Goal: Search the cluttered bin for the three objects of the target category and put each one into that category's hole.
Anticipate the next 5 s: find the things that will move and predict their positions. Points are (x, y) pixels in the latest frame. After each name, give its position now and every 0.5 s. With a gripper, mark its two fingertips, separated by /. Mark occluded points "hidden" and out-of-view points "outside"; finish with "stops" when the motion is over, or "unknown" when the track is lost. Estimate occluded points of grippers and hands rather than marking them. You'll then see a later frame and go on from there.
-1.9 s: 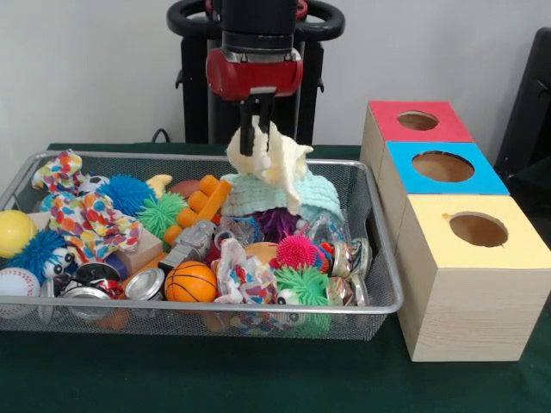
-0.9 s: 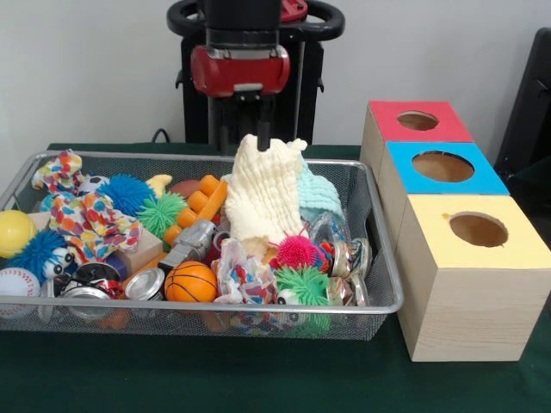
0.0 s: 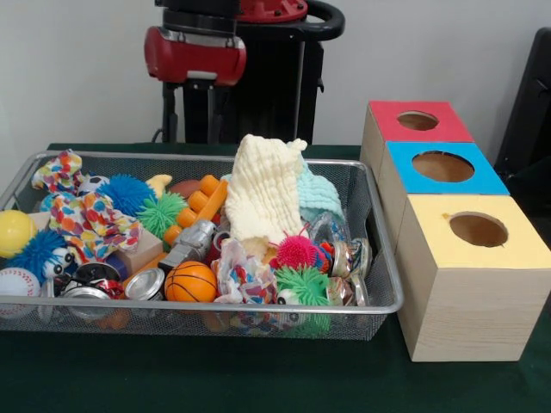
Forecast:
yellow plush duck: (158, 188) (158, 188) (158, 188) (158, 188) (158, 188) (158, 188) (158, 188) (158, 188) (152, 185) (152, 182) (150, 180)
gripper: (207, 143)/(174, 143) (244, 163)/(217, 165) (241, 164)/(214, 167) (220, 176)/(192, 179) (200, 188)/(174, 192) (192, 182)/(167, 187) (193, 177)/(170, 184) (189, 179)/(167, 186) (177, 180)/(156, 186) (159, 180)/(140, 186) (153, 174)/(137, 180)

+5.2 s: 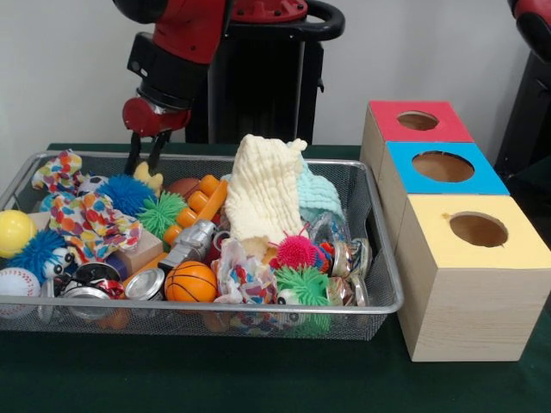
yellow plush duck: (148, 179) (146, 182) (144, 179) (136, 156) (127, 116) (175, 93) (270, 70) (333, 66) (385, 77) (379, 88) (381, 89)
gripper: (148, 168)/(132, 173) (141, 166)/(141, 166) (135, 163)/(135, 163) (132, 142)/(132, 142) (117, 87)/(117, 87) (178, 62)/(178, 62) (277, 36)/(277, 36) (339, 38)/(339, 38) (386, 53)/(386, 53) (377, 63)/(377, 63) (382, 66)/(382, 66)

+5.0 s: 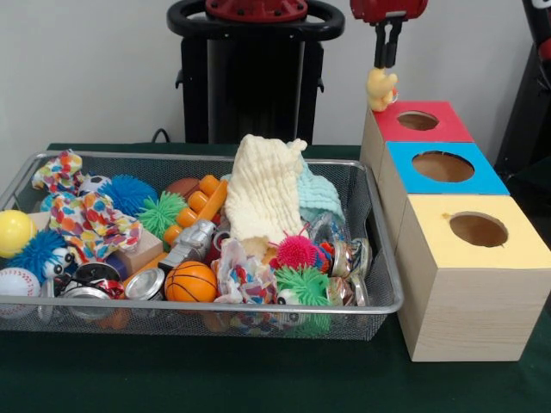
yellow plush duck: (381, 89) (412, 110) (414, 115) stops
gripper: (388, 64)/(388, 64) (415, 52)/(415, 52) (418, 52)/(418, 52) (389, 63)/(389, 63) (368, 92)/(368, 92) (376, 100)/(376, 100) (382, 98)/(382, 98) (390, 101)/(390, 101) (397, 110)/(397, 110) (392, 120)/(392, 120) (394, 123)/(394, 123)

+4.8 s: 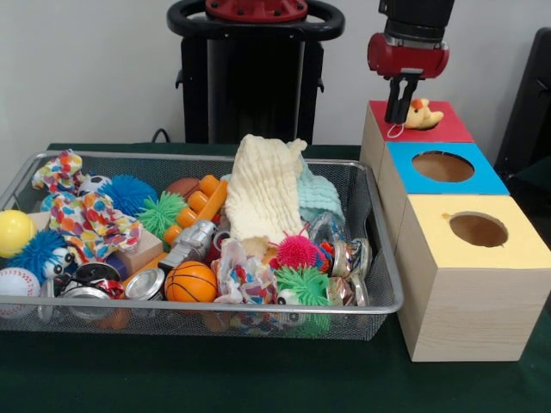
gripper: (391, 122)/(391, 122) (395, 121)/(395, 121) (394, 100)/(394, 100) (399, 93)/(399, 93) (411, 98)/(411, 98) (410, 106)/(410, 106) (418, 117)/(418, 117) (413, 128)/(413, 128) (413, 127)/(413, 127) (413, 72)/(413, 72) (344, 59)/(344, 59)

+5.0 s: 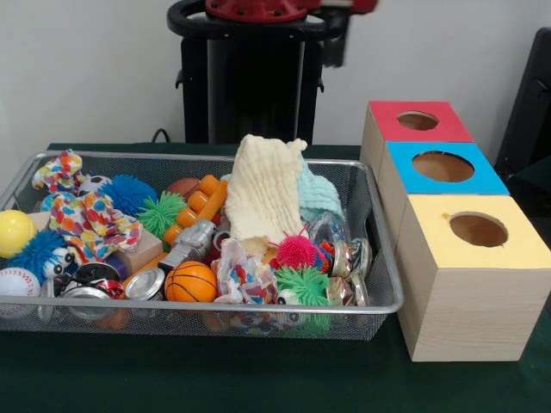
gripper: (347, 58)/(347, 58) (210, 119)/(210, 119) (254, 136)/(254, 136) (288, 150)/(288, 150) (287, 174)/(287, 174) (272, 181)/(272, 181) (223, 186)/(223, 186) (228, 202)/(228, 202) (241, 215)/(241, 215) (229, 215)/(229, 215) (198, 182)/(198, 182)

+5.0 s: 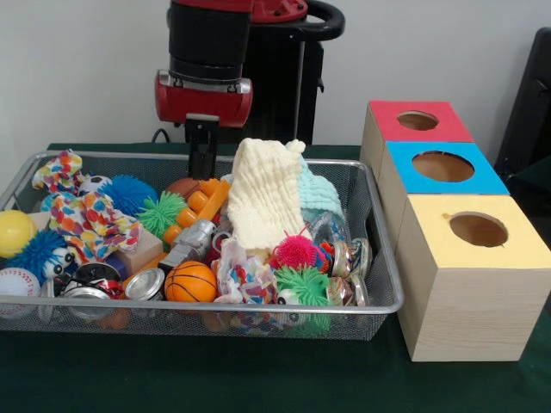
gripper: (203, 193)/(203, 193) (217, 181)/(217, 181) (291, 211)/(291, 211) (283, 238)/(283, 238) (238, 253)/(238, 253) (222, 262)/(222, 262) (213, 292)/(213, 292) (213, 303)/(213, 303) (212, 307)/(212, 307) (214, 307)/(210, 306) (221, 307)/(206, 306)

